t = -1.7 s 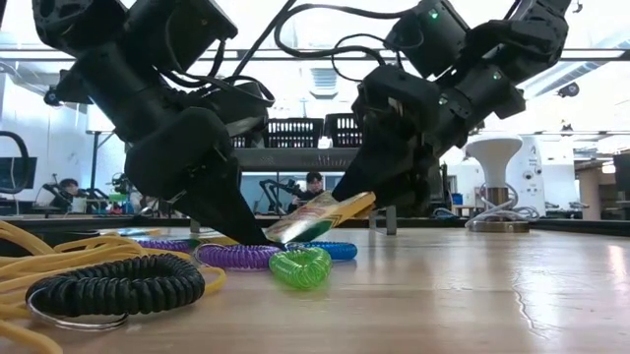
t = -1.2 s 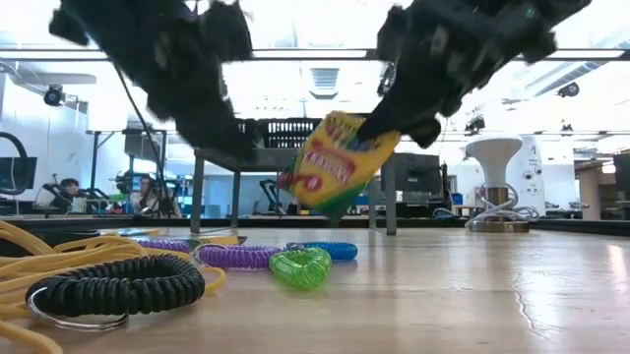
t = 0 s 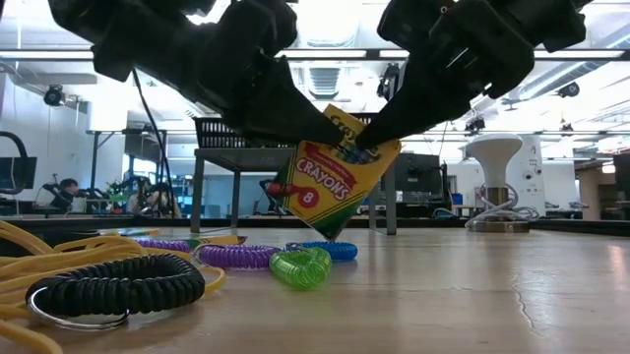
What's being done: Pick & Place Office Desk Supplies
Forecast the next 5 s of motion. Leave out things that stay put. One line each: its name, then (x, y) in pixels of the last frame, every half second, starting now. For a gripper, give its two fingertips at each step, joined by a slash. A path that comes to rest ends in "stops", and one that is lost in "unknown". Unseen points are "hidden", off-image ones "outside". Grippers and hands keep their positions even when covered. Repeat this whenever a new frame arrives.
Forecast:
yellow Crayola crayon box: (333, 171) (321, 144) (309, 118) (299, 100) (297, 116) (295, 124) (296, 125) (297, 125) (297, 126) hidden hidden
robot's left gripper: (339, 146)/(342, 142) (320, 66)/(321, 63) (311, 33)/(312, 31) (301, 93)/(302, 93) (301, 110)/(303, 109) (298, 116)/(301, 114) (300, 109)/(305, 106) (298, 105)/(307, 105) (307, 92)/(314, 96) (294, 92)/(305, 96) (286, 87)/(292, 85)
robot's right gripper: (358, 146)/(357, 146) (396, 121)/(391, 128) (410, 122)/(408, 124) (412, 125)/(409, 126) (412, 126)/(410, 127) (412, 127)/(410, 128) (412, 127)/(410, 128) (412, 128)/(410, 128) (412, 129)/(411, 130) (412, 130)/(411, 130) (407, 122)/(406, 123)

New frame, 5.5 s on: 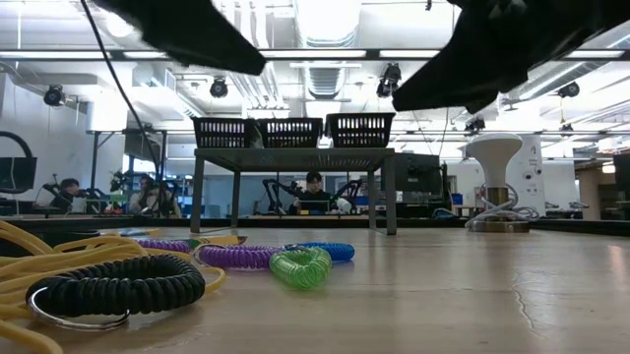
blue coil keychain: (321, 252) (321, 252) (322, 252) (328, 194) (369, 75) (382, 71) (384, 71) (383, 71) (384, 72) (384, 72) (373, 70)
robot's left gripper: (264, 72)/(266, 67) (224, 151)/(221, 144) (227, 204)/(224, 205) (228, 202)/(224, 205) (234, 192)/(229, 194) (332, 28)/(327, 18) (391, 72)/(403, 68) (355, 76)/(349, 70) (389, 2)/outside (381, 79)/(387, 82) (371, 71)/(372, 71)
robot's right gripper: (395, 101)/(395, 107) (355, 185)/(342, 190) (326, 268)/(318, 258) (333, 184)/(333, 183) (379, 58)/(378, 60) (399, 55)/(398, 56) (399, 53)/(398, 55) (401, 51)/(399, 53) (401, 51)/(399, 53) (401, 51)/(400, 53) (399, 57)/(396, 64)

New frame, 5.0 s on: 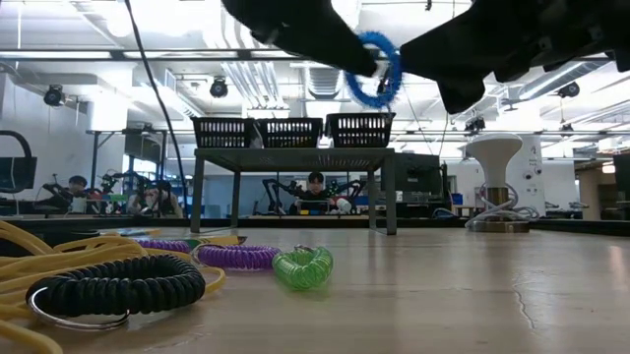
blue coil keychain: (373, 70) (262, 67) (220, 109) hidden hidden hidden hidden hidden hidden hidden hidden
flat black object: (44, 244) (44, 244) (44, 244) (44, 244) (44, 244) (44, 244) (57, 240) (78, 234) (99, 227) (177, 183) (270, 129)
robot's left gripper: (371, 71)/(372, 71) (263, 57)/(264, 59) (224, 120)/(226, 120) (230, 117)/(238, 113) (248, 50)/(249, 42) (179, 94)/(175, 84) (150, 184)/(148, 180) (123, 223)/(126, 221) (121, 224)/(124, 222) (122, 223)/(125, 221) (167, 169)/(168, 162)
robot's right gripper: (399, 57)/(396, 64) (401, 58)/(393, 74) (403, 68)/(396, 80) (403, 67)/(395, 81) (402, 76)/(395, 87) (346, 125)/(344, 133) (249, 170)/(258, 183) (70, 200)/(108, 203) (75, 242)/(90, 239) (157, 113)/(158, 113) (313, 50)/(313, 50)

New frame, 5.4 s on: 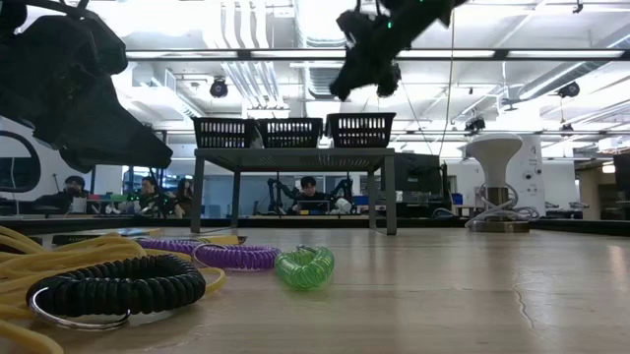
flat black object: (344, 86) (358, 111) (362, 130) hidden hidden hidden hidden hidden hidden hidden hidden
yellow Crayola crayon box: (199, 242) (199, 242) (199, 242) (199, 242) (199, 242) (199, 242) (207, 240) (209, 229) (198, 211) (234, 189) (282, 167)
robot's left gripper: (170, 163)/(171, 156) (170, 165)/(170, 158) (169, 165)/(170, 158) (169, 166)/(169, 159) (168, 168)/(168, 162) (136, 203)/(131, 196) (145, 246)/(146, 245) (153, 239)/(153, 238) (174, 215)/(177, 213) (195, 166)/(196, 159) (199, 95)/(196, 87)
robot's right gripper: (329, 93)/(329, 93) (340, 110)/(344, 113) (344, 117)/(354, 122) (318, 45)/(324, 55) (293, 96)/(294, 103) (243, 204)/(257, 211) (207, 221)/(225, 241) (214, 201)/(226, 227) (210, 165)/(220, 195) (213, 187)/(217, 195) (286, 146)/(287, 145)

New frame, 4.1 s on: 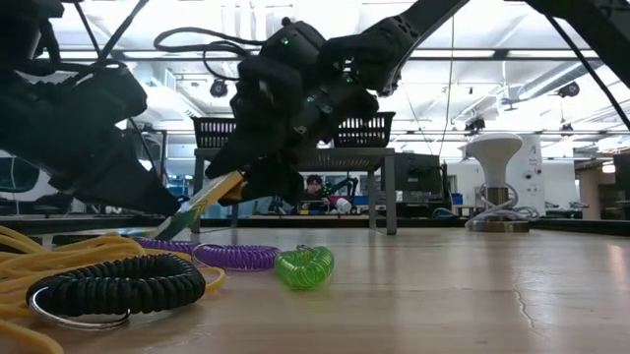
yellow Crayola crayon box: (196, 207) (243, 185) (291, 162) (317, 161) (317, 161) (312, 165) (309, 59) (296, 92) (294, 115) (293, 126) (300, 127)
robot's left gripper: (177, 212)/(179, 210) (198, 126)/(197, 115) (209, 112)/(208, 107) (313, 114)/(311, 115) (326, 147)/(329, 156) (321, 151)/(322, 152) (312, 24)/(315, 23) (298, 83)/(301, 83) (298, 103)/(303, 104) (300, 108)/(302, 109) (309, 105)/(315, 107)
robot's right gripper: (208, 173)/(219, 199) (219, 180)/(221, 184) (313, 148)/(312, 146) (345, 155)/(345, 153) (344, 154)/(344, 153) (384, 150)/(381, 145) (439, 142)/(443, 134) (437, 148)/(441, 141) stops

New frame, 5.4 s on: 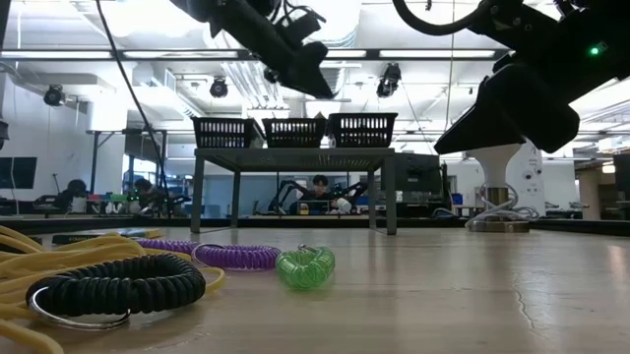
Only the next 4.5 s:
yellow Crayola crayon box: (108, 237) (108, 237) (108, 237) (108, 237) (108, 237) (110, 237) (124, 237) (138, 236) (249, 242) (249, 242)
robot's left gripper: (321, 96)/(329, 97) (307, 113)/(308, 113) (307, 122)/(307, 122) (297, 133)/(298, 133) (292, 135)/(292, 135) (314, 74)/(314, 74) (131, 161)/(131, 161) (95, 237)/(95, 237) (210, 204)/(210, 204) (189, 246)/(189, 246)
robot's right gripper: (437, 149)/(441, 144) (437, 152)/(441, 147) (437, 151)/(441, 147) (438, 153)/(441, 148) (439, 153)/(441, 149) (440, 155)/(442, 151) (382, 148)/(384, 151) (324, 170)/(324, 177) (324, 177)/(325, 183) (292, 192)/(302, 204)

